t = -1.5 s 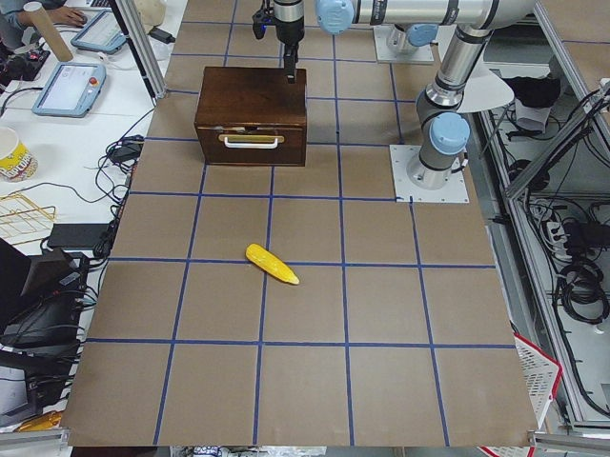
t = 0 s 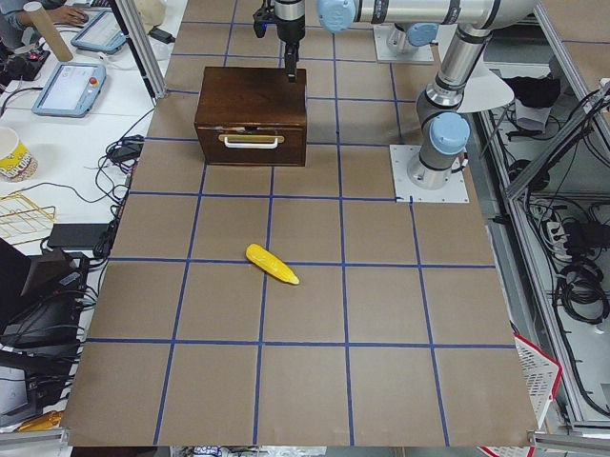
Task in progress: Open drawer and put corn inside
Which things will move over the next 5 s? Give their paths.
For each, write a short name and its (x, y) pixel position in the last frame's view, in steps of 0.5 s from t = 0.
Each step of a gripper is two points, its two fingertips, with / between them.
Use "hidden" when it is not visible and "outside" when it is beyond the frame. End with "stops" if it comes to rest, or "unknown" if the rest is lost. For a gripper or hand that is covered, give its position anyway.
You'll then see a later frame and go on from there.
robot's left gripper: (293, 82)/(295, 63) (291, 83)/(294, 64) (289, 89)/(290, 69) (282, 112)/(284, 90) (276, 139)/(279, 115) (260, 156)/(266, 131) (253, 166)/(259, 140) (249, 167)/(254, 140) stops

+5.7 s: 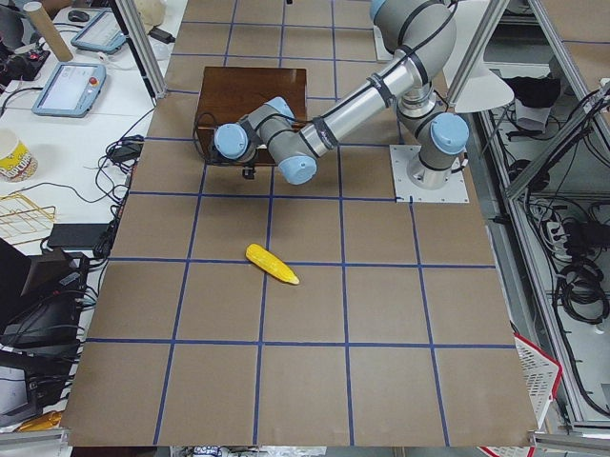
wooden drawer with white handle: (252, 136) (252, 136) (252, 136) (252, 136) (251, 138) (251, 140) (251, 142) (251, 144) (251, 146) stops
robot's left gripper: (254, 170)/(254, 144) (255, 171)/(255, 145) (255, 172)/(256, 146) (254, 174)/(254, 148) (253, 176)/(253, 149) (252, 179)/(252, 153) (253, 184)/(252, 157) (253, 187)/(252, 160) (251, 188)/(250, 162) (249, 192)/(249, 165) (250, 195)/(249, 168)

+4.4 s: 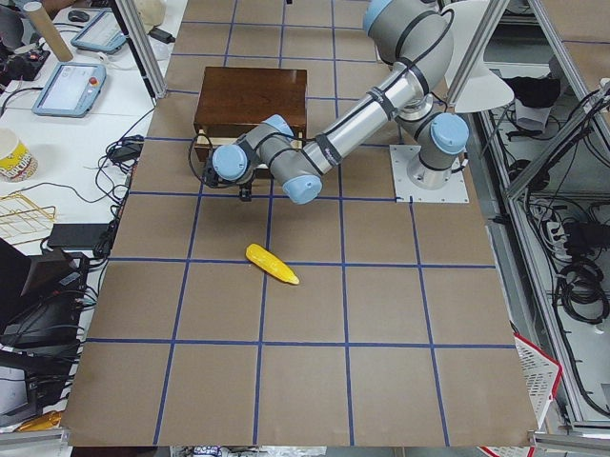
robot's left gripper: (249, 192)/(249, 165) (250, 195)/(249, 168) (251, 199)/(249, 172) (252, 203)/(250, 176) (251, 205)/(249, 178) (251, 206)/(249, 178) (248, 209)/(247, 181) (254, 232)/(263, 204) (254, 249)/(271, 225) (257, 261)/(276, 241) (262, 268)/(282, 248)

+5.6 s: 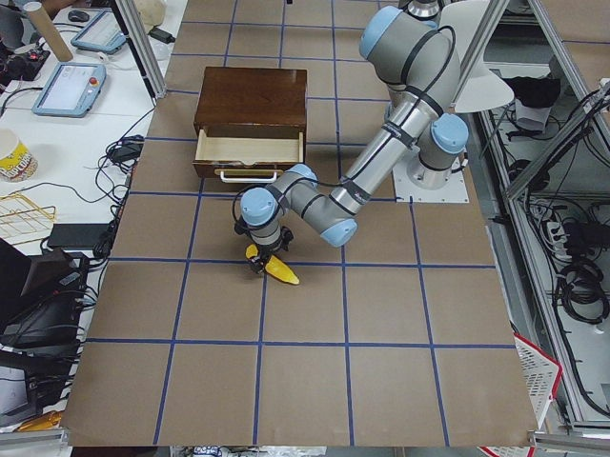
yellow corn cob: (272, 264) (272, 264) (271, 262) (265, 258) (255, 228) (243, 185) (245, 171) (247, 157) (250, 143) (247, 149) (247, 153)
robot's left gripper: (265, 270)/(285, 250) (265, 272)/(284, 252) (268, 270)/(282, 257) (264, 265)/(273, 256) (249, 243)/(257, 235) (244, 191)/(248, 184) (244, 147)/(247, 140) (249, 140)/(251, 133) (252, 147)/(254, 140) (249, 155)/(251, 149) (250, 159)/(251, 152)

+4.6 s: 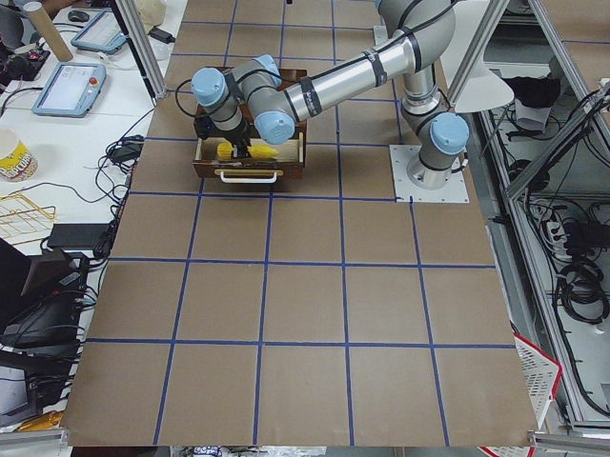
robot's left gripper: (249, 156)/(250, 150) (250, 160)/(252, 150) (246, 158)/(250, 133) (247, 149)/(251, 123) (249, 131)/(255, 108) (258, 94)/(264, 73) (272, 86)/(278, 67) (285, 86)/(289, 67) (288, 86)/(292, 67) stops

